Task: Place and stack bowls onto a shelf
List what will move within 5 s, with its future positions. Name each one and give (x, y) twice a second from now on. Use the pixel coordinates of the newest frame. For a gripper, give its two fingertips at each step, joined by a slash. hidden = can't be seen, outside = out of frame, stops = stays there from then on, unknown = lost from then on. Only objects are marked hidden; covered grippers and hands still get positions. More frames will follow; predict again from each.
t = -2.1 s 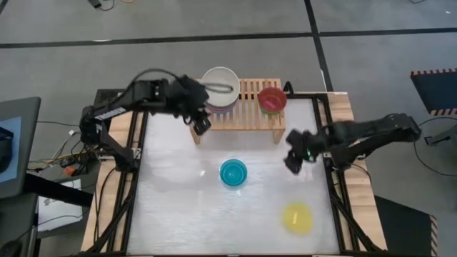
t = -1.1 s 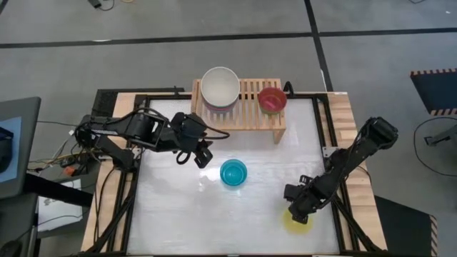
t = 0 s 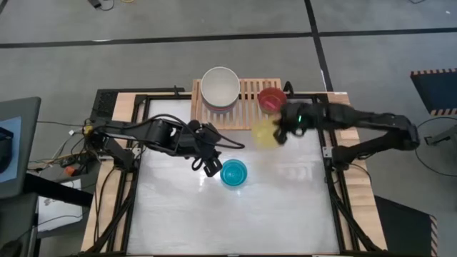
yellow translucent bowl: (266, 133) (271, 106) (273, 97) stops
teal translucent bowl: (233, 173) (233, 173) (233, 173) (233, 173) (233, 173) (233, 173) (234, 176) (246, 158) (263, 114) (273, 95) (275, 96)
robot's left gripper: (217, 145)/(221, 152) (217, 145)/(221, 153) (214, 144)/(218, 151) (214, 143)/(218, 150) (214, 143)/(218, 150) (211, 146)/(215, 153) (207, 145)/(212, 152) (196, 129)/(202, 136) (188, 112)/(194, 119) (190, 106)/(196, 112) (189, 89)/(195, 95)
robot's right gripper: (273, 124)/(273, 123) (284, 89)/(285, 89) (280, 89)/(285, 86) (266, 112)/(270, 107) (249, 152)/(253, 147) (245, 169)/(249, 164) (244, 171)/(246, 168) (249, 158)/(249, 158) (273, 99)/(274, 98) (286, 92)/(289, 92) (281, 89)/(289, 86)

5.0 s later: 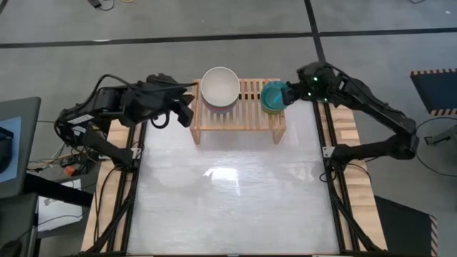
robot's left gripper: (189, 89)/(195, 95) (192, 94)/(198, 100) (198, 119)/(199, 120) (182, 134)/(182, 134) (173, 137)/(173, 137) (176, 146)/(176, 146) (179, 157)/(179, 157) stops
robot's right gripper: (281, 89)/(289, 86) (283, 98)/(288, 96) (279, 114)/(279, 113) (290, 135)/(290, 135) (293, 144)/(293, 144) (288, 153)/(288, 153) (287, 154)/(287, 154) (287, 160)/(287, 159) stops

